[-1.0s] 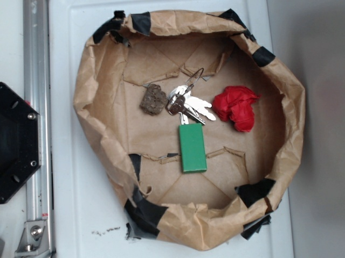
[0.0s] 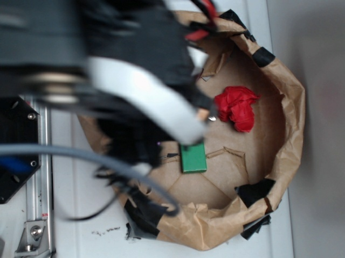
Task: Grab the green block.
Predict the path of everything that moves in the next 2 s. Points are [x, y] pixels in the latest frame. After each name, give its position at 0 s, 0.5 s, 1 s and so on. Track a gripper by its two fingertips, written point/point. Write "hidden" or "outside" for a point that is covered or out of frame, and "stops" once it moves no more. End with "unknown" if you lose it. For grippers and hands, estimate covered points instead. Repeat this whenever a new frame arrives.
red crumpled paper: [237, 107] hidden [238, 106] [242, 102] [246, 97]
black robot gripper: [211, 108]/[146, 121] [228, 95]/[162, 116] [230, 102]/[163, 125] [241, 113]/[174, 135] [251, 118]/[186, 140]

